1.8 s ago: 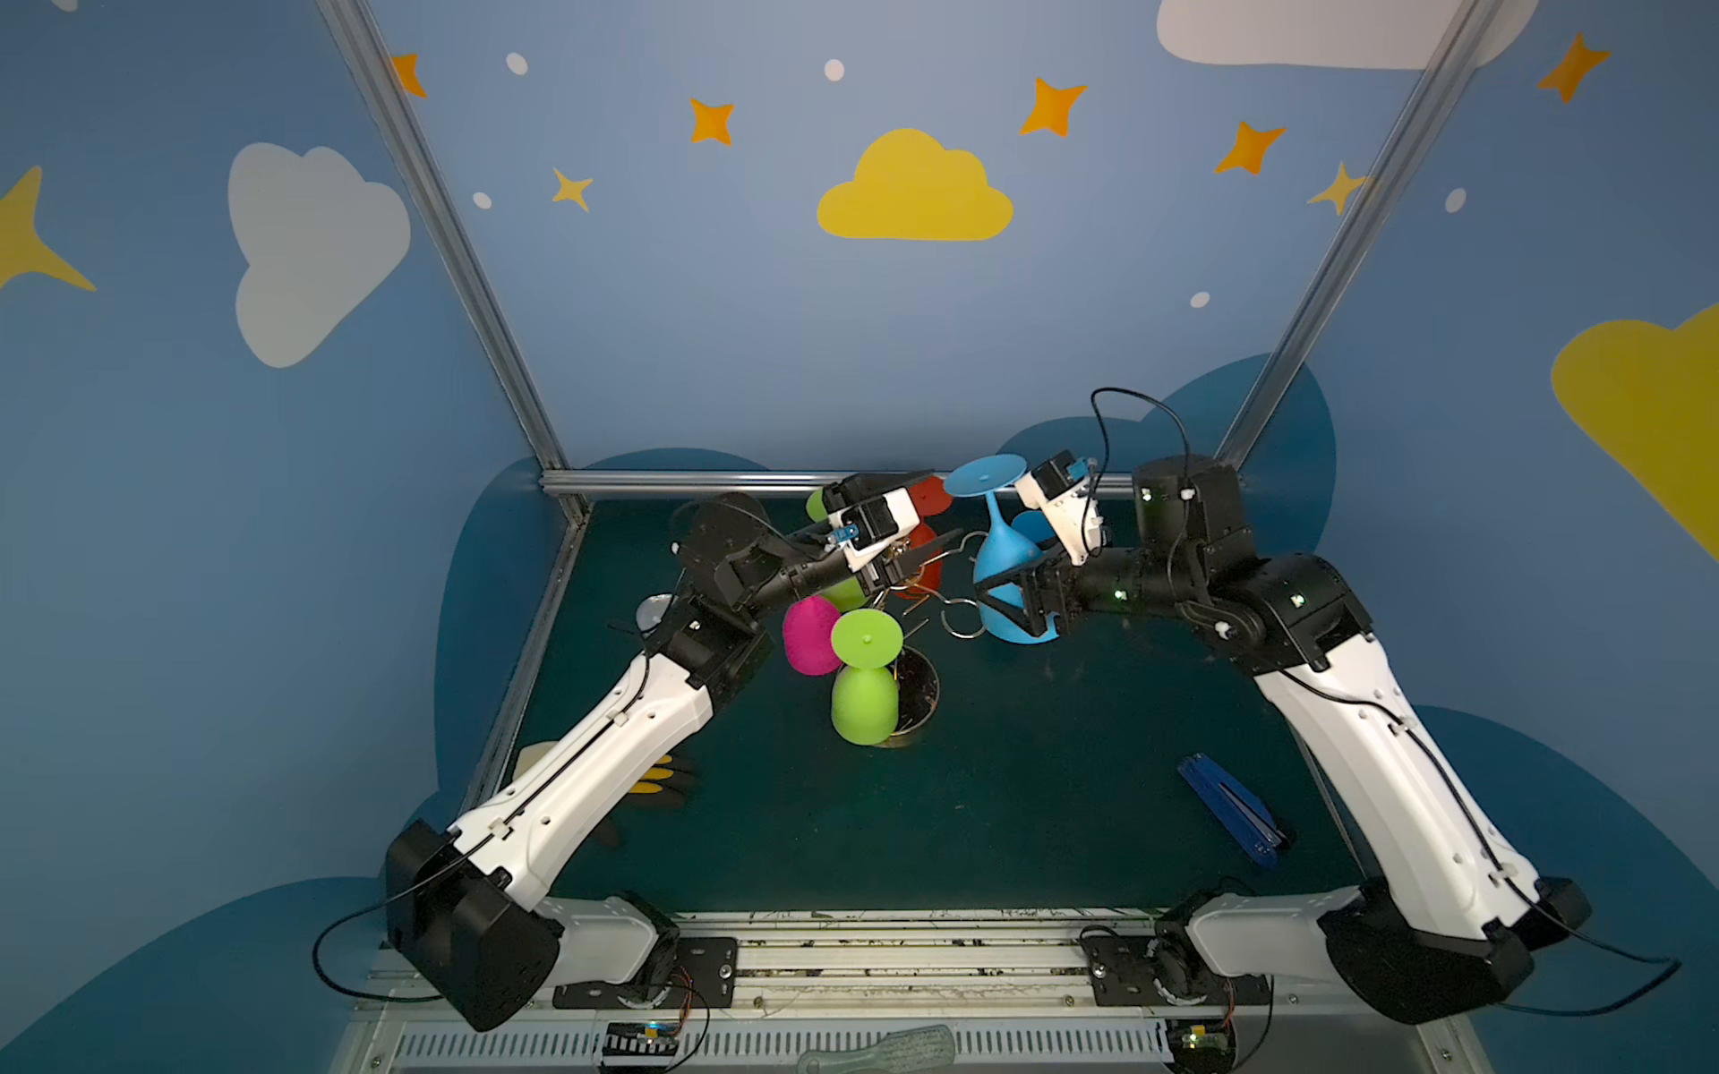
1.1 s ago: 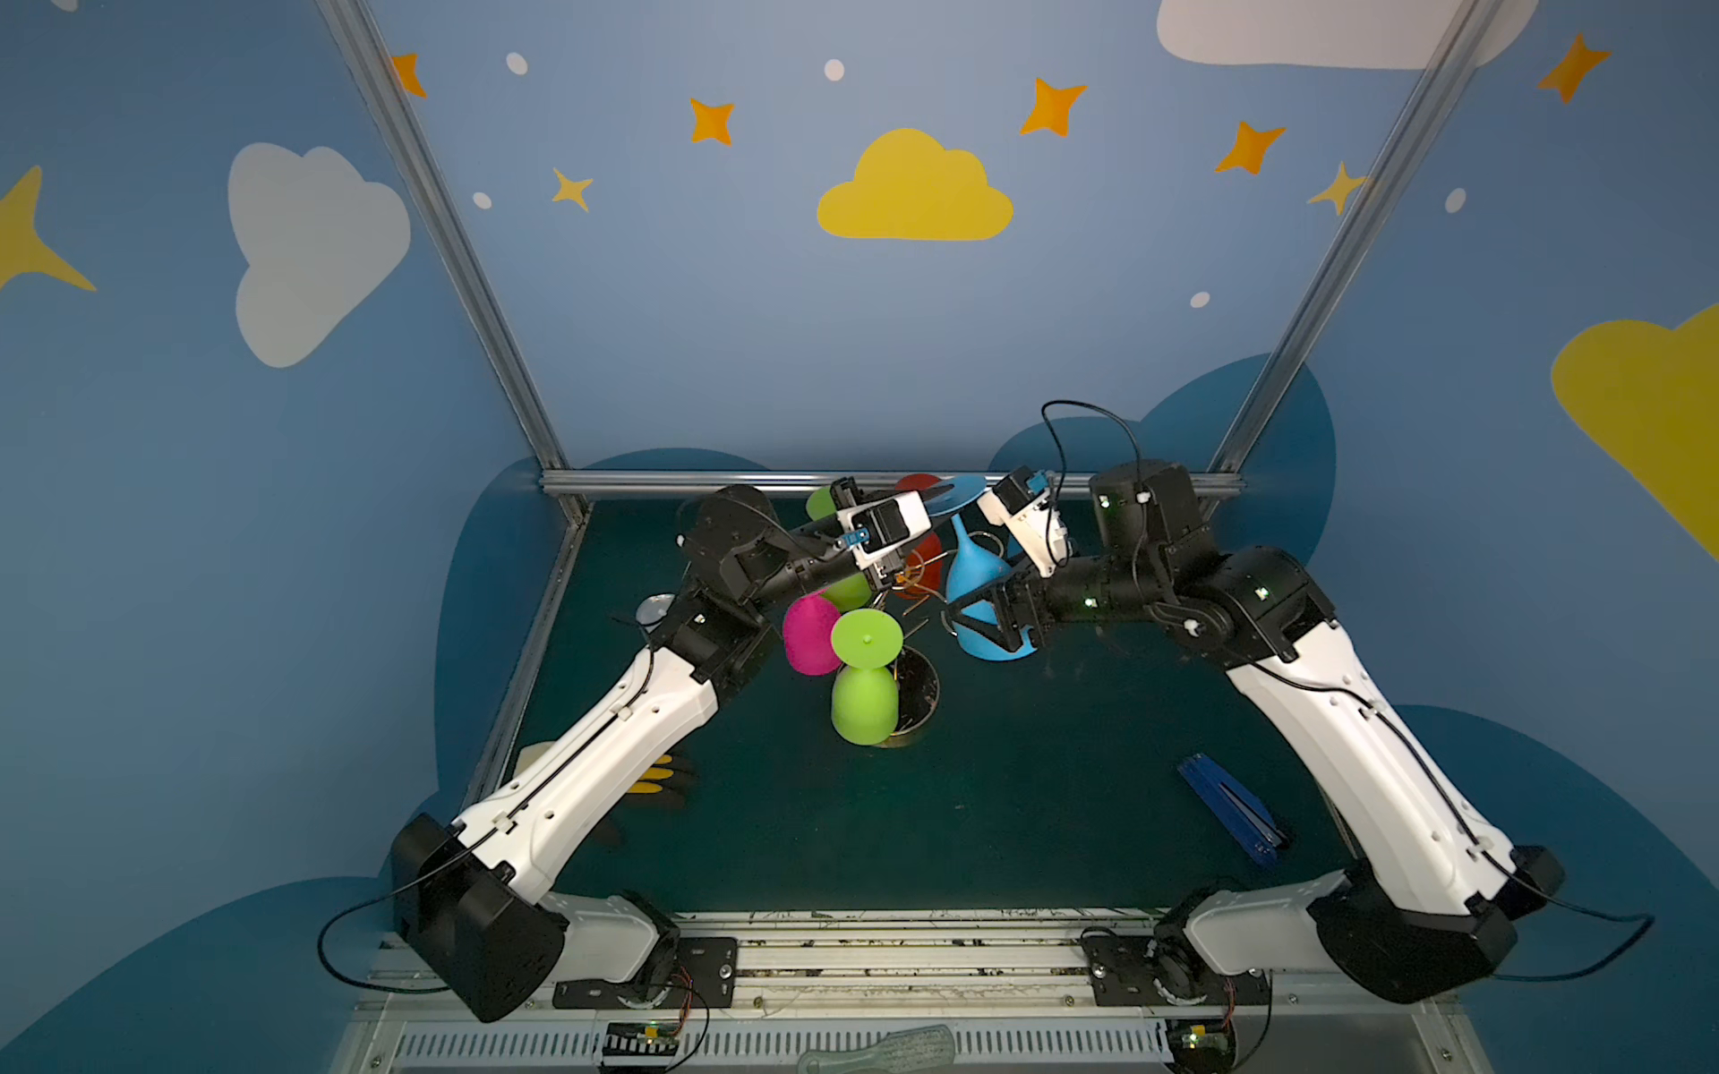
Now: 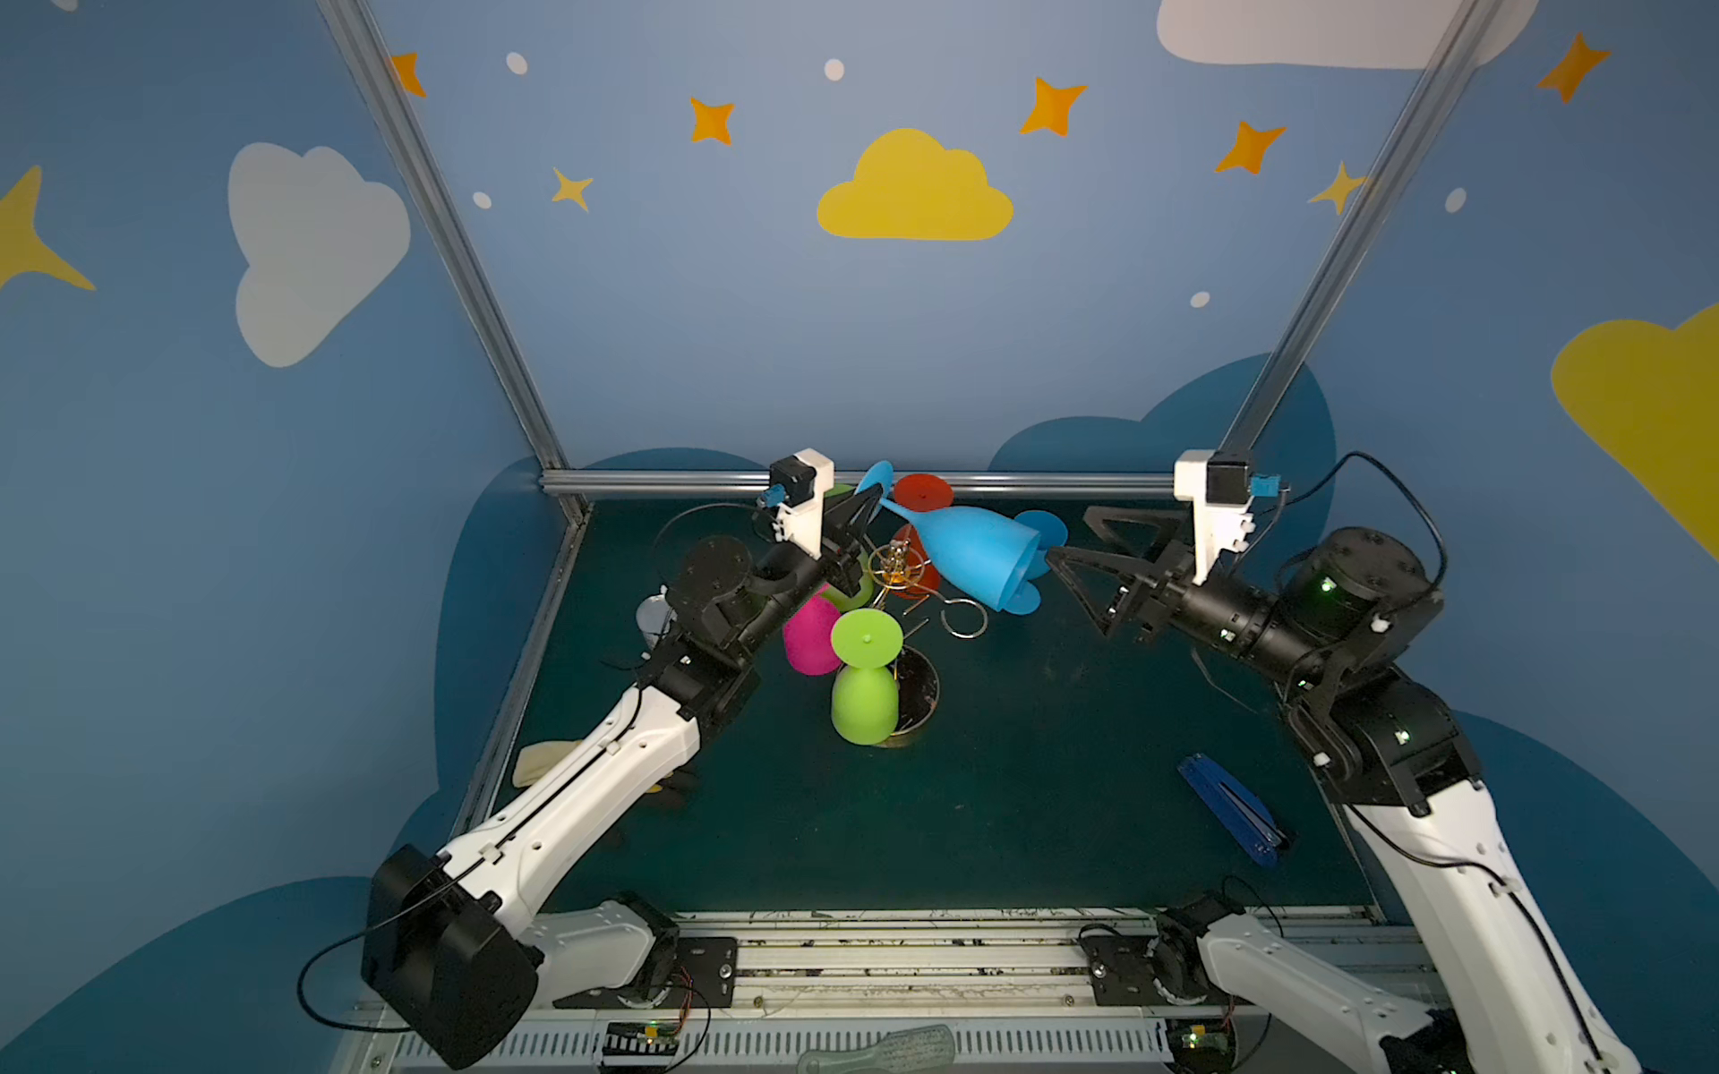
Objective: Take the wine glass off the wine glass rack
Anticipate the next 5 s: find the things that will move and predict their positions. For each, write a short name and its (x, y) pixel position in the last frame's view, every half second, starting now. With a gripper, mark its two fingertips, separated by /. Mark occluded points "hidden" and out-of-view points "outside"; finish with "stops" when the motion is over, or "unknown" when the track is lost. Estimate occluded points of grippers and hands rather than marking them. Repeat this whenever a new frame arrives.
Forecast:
blue wine glass: (967, 545) (964, 540) (967, 537) (1043, 536) (1103, 588) (1102, 638) (1107, 601) (1101, 581) stops
left gripper: (878, 486)/(884, 494) (870, 481)/(878, 486) (853, 471)/(885, 487) (805, 480)/(836, 502) (750, 518)/(757, 533) (714, 547)/(716, 560) (705, 550)/(708, 564) stops
right gripper: (1045, 556)/(1088, 510) (1026, 546)/(1051, 523) (1016, 554)/(1025, 538) (1088, 550)/(1096, 540) (1133, 588)/(1139, 580) (1116, 627)/(1121, 618) (1116, 592)/(1122, 583) (1110, 568)/(1118, 560) (1104, 564)/(1112, 556) (1108, 546)/(1122, 535) (1122, 532)/(1140, 519)

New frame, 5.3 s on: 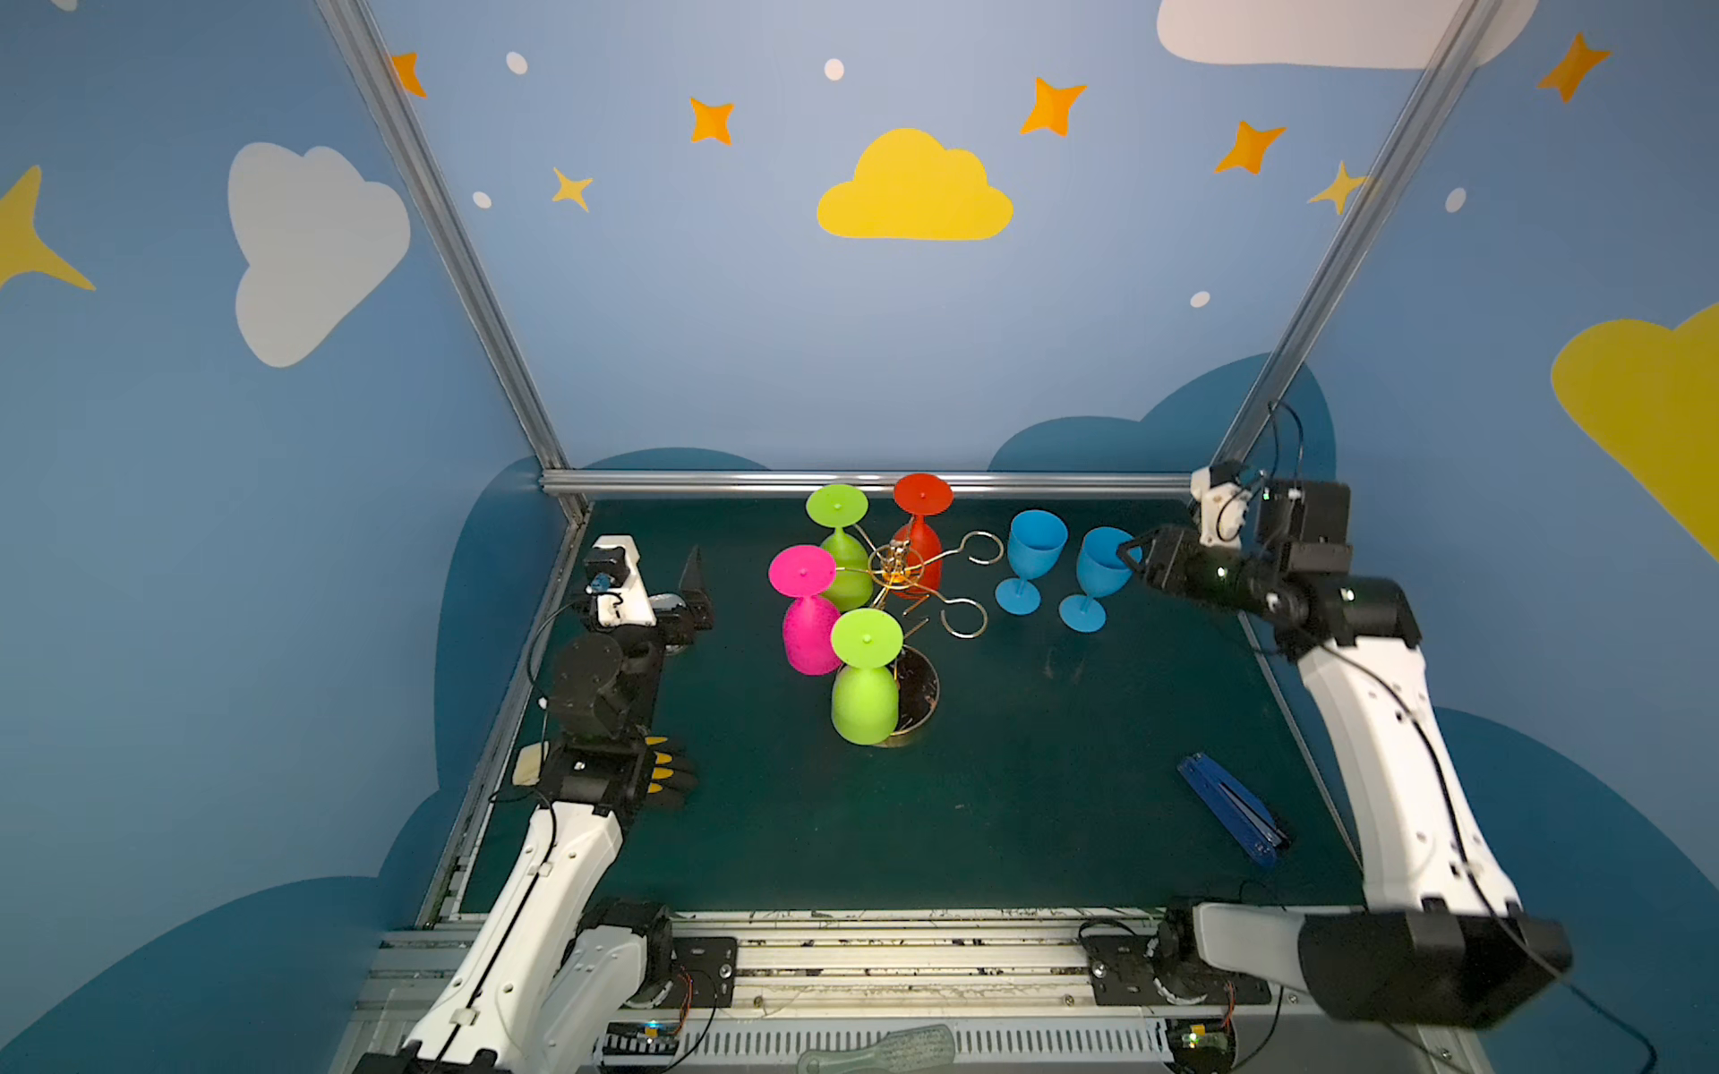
green wine glass: (865, 679) (865, 679) (865, 679) (865, 679) (865, 679) (865, 679) (876, 658) (880, 648) (889, 636) stops
right gripper: (1115, 553)/(1136, 537) (1066, 628)/(1083, 616) (967, 662)/(982, 652) (894, 667)/(910, 656) (884, 649)/(897, 642) (879, 641)/(890, 637) (883, 633)/(891, 628) (886, 625)/(894, 619) (897, 609)/(905, 604) (889, 596)/(897, 591) (884, 593)/(892, 588)

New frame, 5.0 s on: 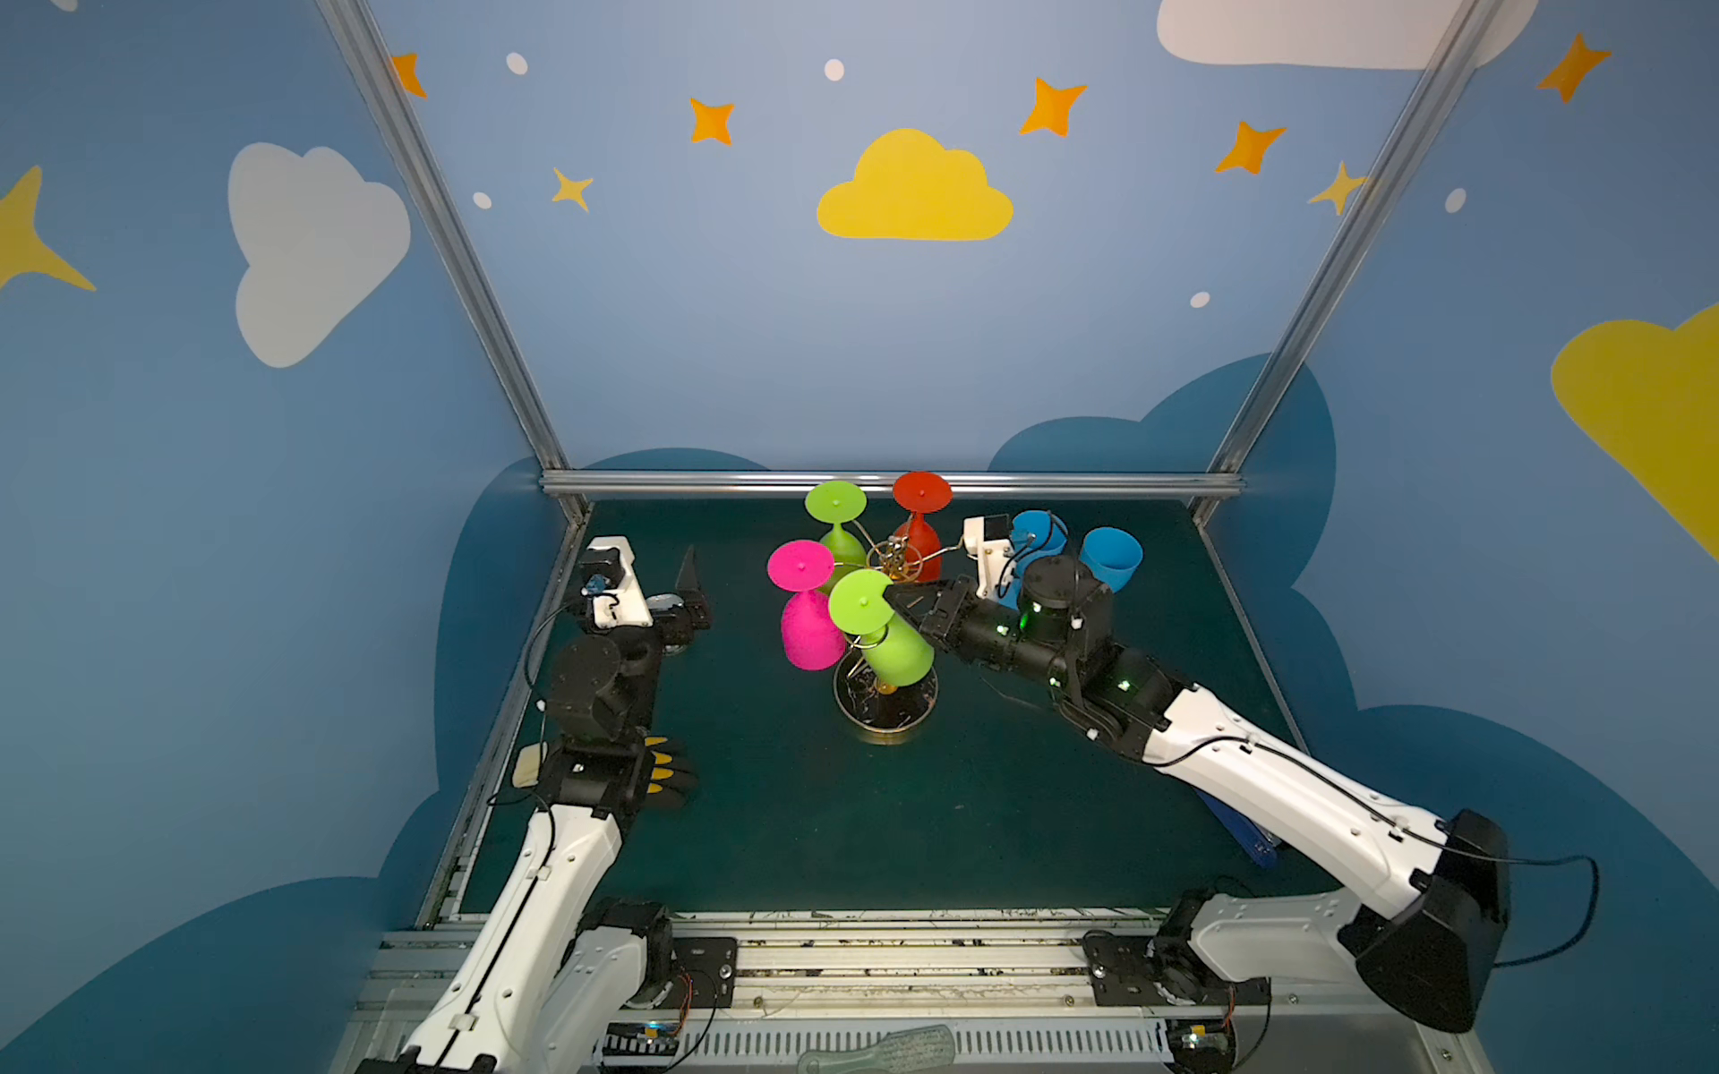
green wine glass: (881, 628) (878, 623) (876, 626) (876, 623) (878, 626) (878, 620) (878, 628) (861, 642) (843, 663) (889, 663) (932, 636)
left gripper: (690, 548)/(696, 561) (690, 548)/(696, 561) (690, 548)/(696, 561) (690, 548)/(693, 561) (690, 548)/(693, 561) (688, 548)/(690, 561) (685, 548)/(690, 561) (685, 548)/(690, 561) (685, 548)/(690, 561) (658, 550)/(667, 550) (591, 561)/(658, 550)
right gripper: (884, 593)/(892, 588) (884, 583)/(892, 577) (884, 585)/(892, 580) (881, 583)/(889, 577) (886, 585)/(894, 580) (878, 580)/(886, 575) (873, 588)/(881, 583) (856, 601)/(864, 596) (838, 626)/(846, 620) (894, 645)/(900, 637) (951, 634)/(956, 626)

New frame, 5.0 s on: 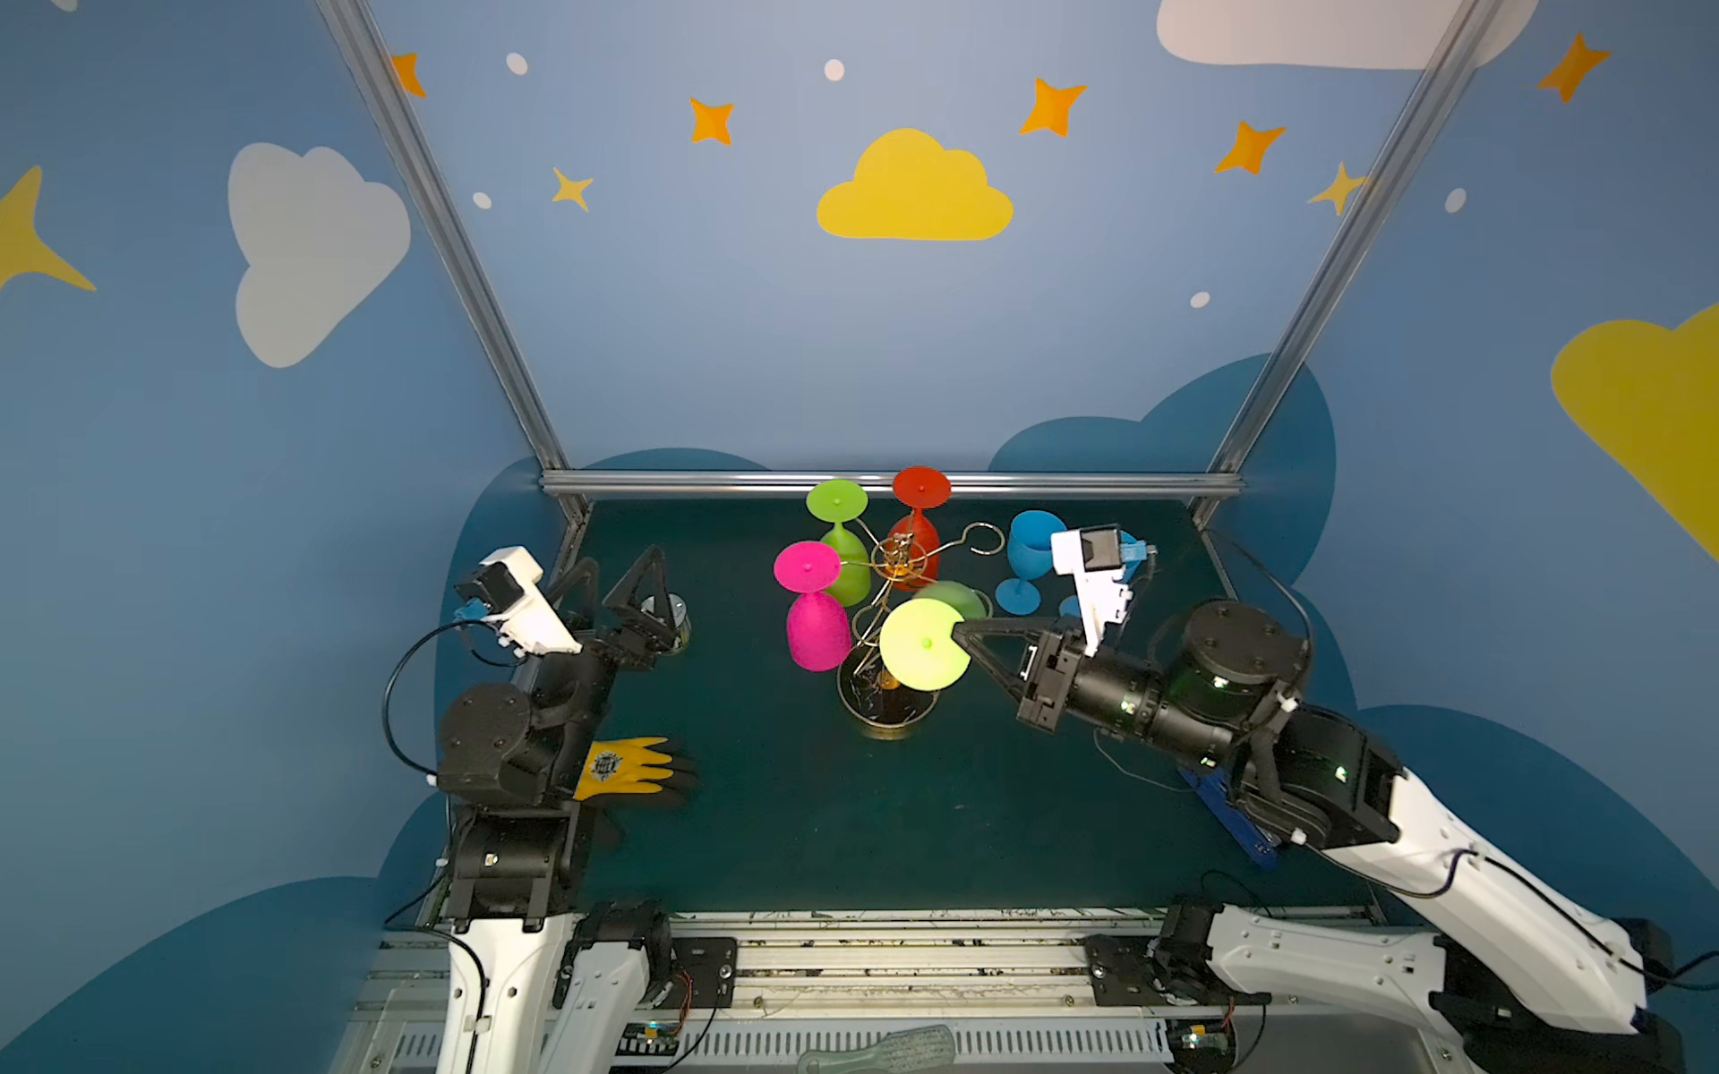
green wine glass: (932, 636) (946, 580) (901, 561) (879, 551) (870, 539) (861, 526) (858, 519) (855, 513) (854, 509) (854, 508) (932, 524)
left gripper: (591, 561)/(658, 550) (752, 546)/(772, 557) (825, 560)/(838, 586) (847, 561)/(855, 576) (849, 539)/(856, 551) (851, 517)/(857, 526) (848, 503)/(853, 512) (843, 491)/(848, 501) (839, 482)/(844, 492) (835, 476)/(841, 484) (811, 478)/(819, 489)
right gripper: (951, 634)/(956, 626) (964, 587)/(970, 576) (918, 562)/(923, 554) (911, 558)/(922, 543) (929, 558)/(951, 530) (947, 558)/(980, 518) (916, 559)/(953, 516) (872, 561)/(913, 518) (845, 557)/(891, 519) (831, 551)/(882, 521) (900, 567)/(954, 542)

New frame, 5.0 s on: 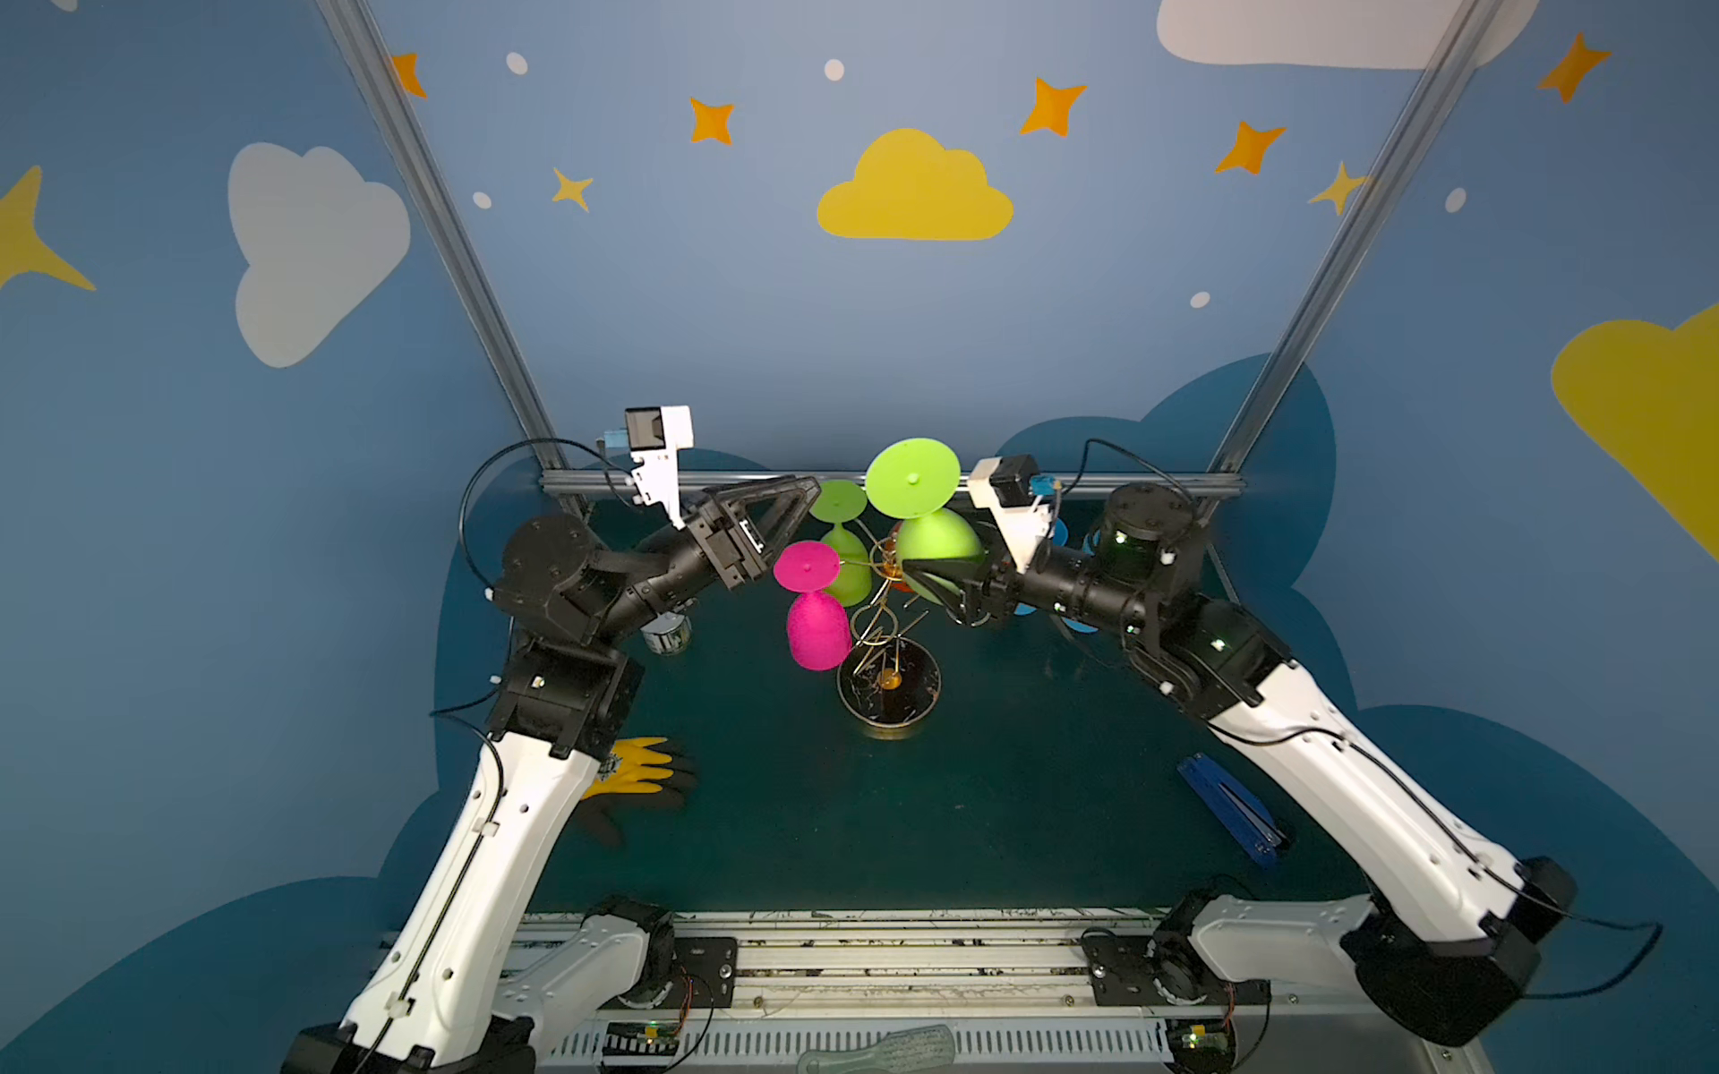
green wine glass: (932, 524) (932, 553) (932, 583) (930, 589) (921, 584) (916, 579) (914, 574) (966, 570) (1091, 564) (1096, 685) (1160, 677)
left gripper: (811, 478)/(819, 489) (835, 487)/(846, 514) (859, 497)/(873, 540) (866, 512)/(871, 528) (837, 528)/(842, 535) (826, 530)/(831, 537) (822, 529)/(827, 537) (805, 525)/(811, 539) (763, 516)/(771, 542) (674, 542)/(682, 561) (671, 553)/(680, 569)
right gripper: (900, 567)/(954, 542) (906, 591)/(956, 568) (913, 615)/(959, 593) (902, 613)/(952, 589) (947, 595)/(990, 556) (967, 581)/(999, 548) (975, 576)/(996, 552) (1023, 587)/(1035, 566) (1144, 585)/(1158, 572) (1131, 685)/(1134, 669) (1168, 669)/(1171, 655)

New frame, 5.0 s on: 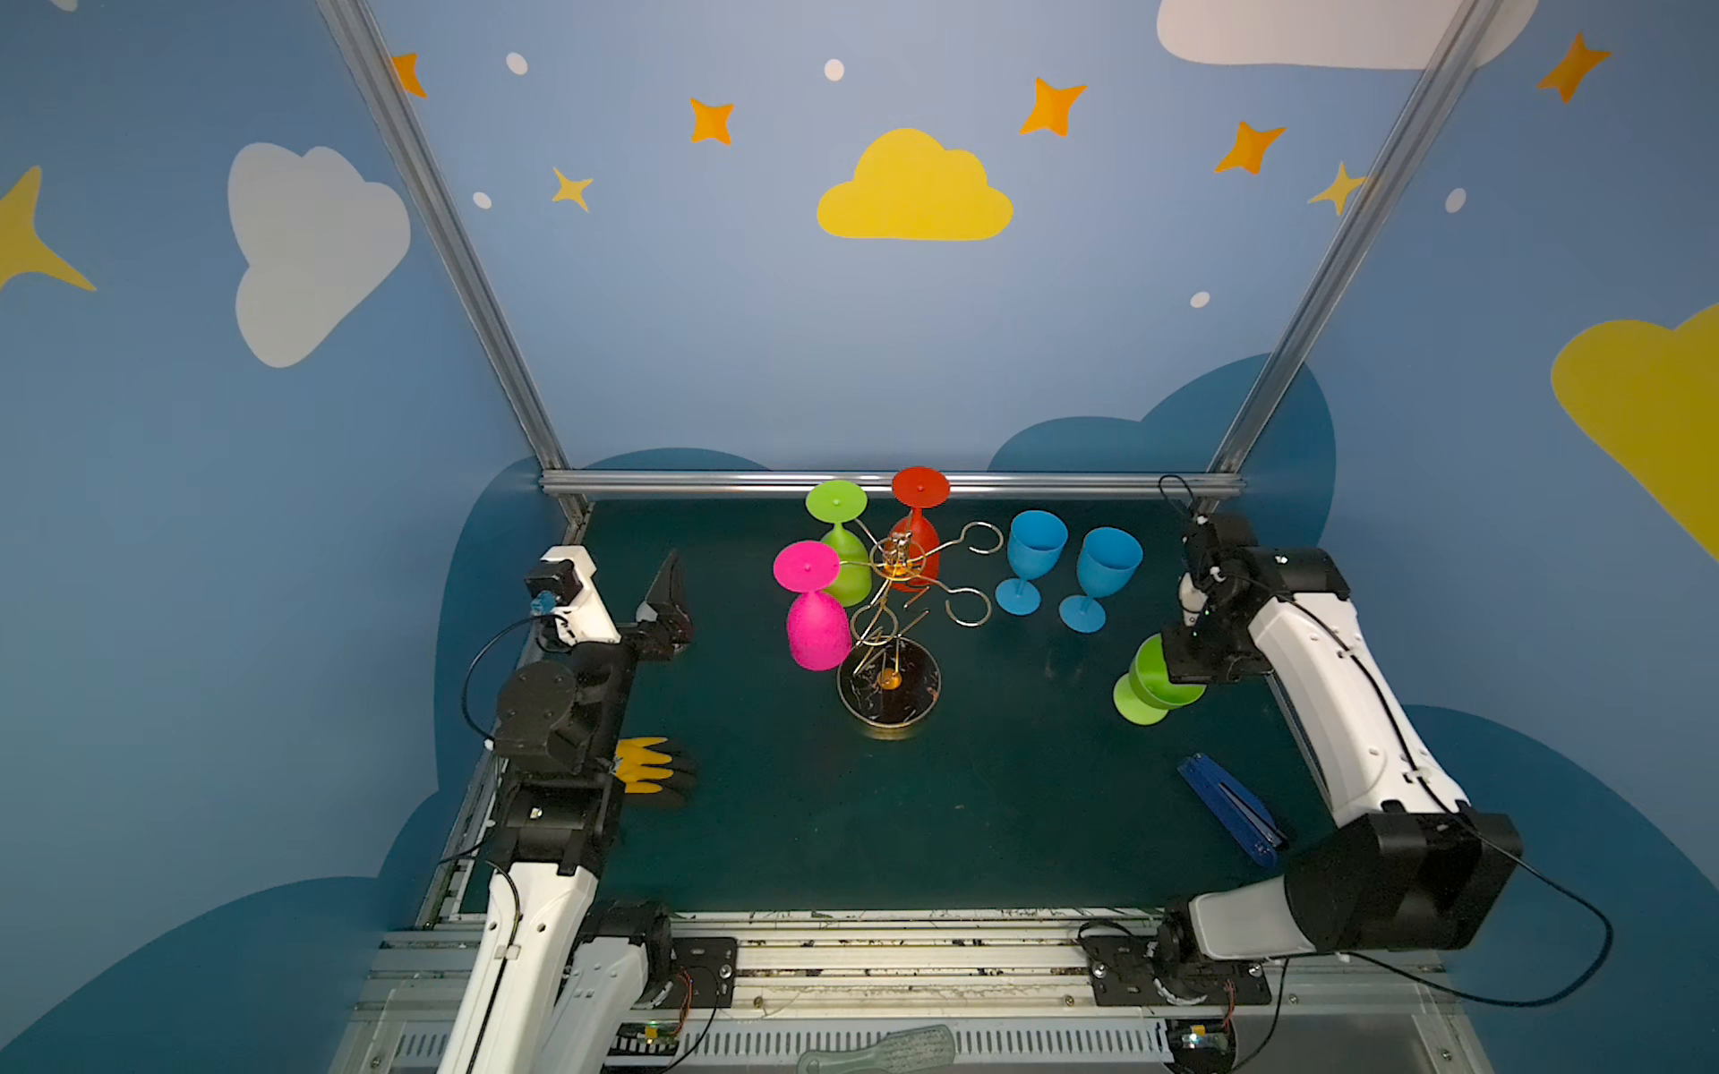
green wine glass: (1160, 677) (1187, 618) (1171, 599) stops
left gripper: (671, 553)/(680, 569) (680, 564)/(685, 580) (677, 564)/(682, 580) (677, 562)/(682, 578) (676, 558)/(681, 575) (680, 558)/(684, 575) (701, 560)/(705, 577) (735, 564)/(740, 581) (768, 565)/(774, 583) (790, 561)/(796, 571) (792, 561)/(798, 569)
right gripper: (1168, 669)/(1171, 655) (1195, 612)/(1201, 599) (1182, 583)/(1190, 572) (1180, 581)/(1190, 570) (1195, 569)/(1208, 554) (1197, 553)/(1216, 535) (1160, 552)/(1187, 535) (1132, 561)/(1160, 549) (1106, 570)/(1135, 562) (1093, 572)/(1120, 567) (1091, 575)/(1117, 567)

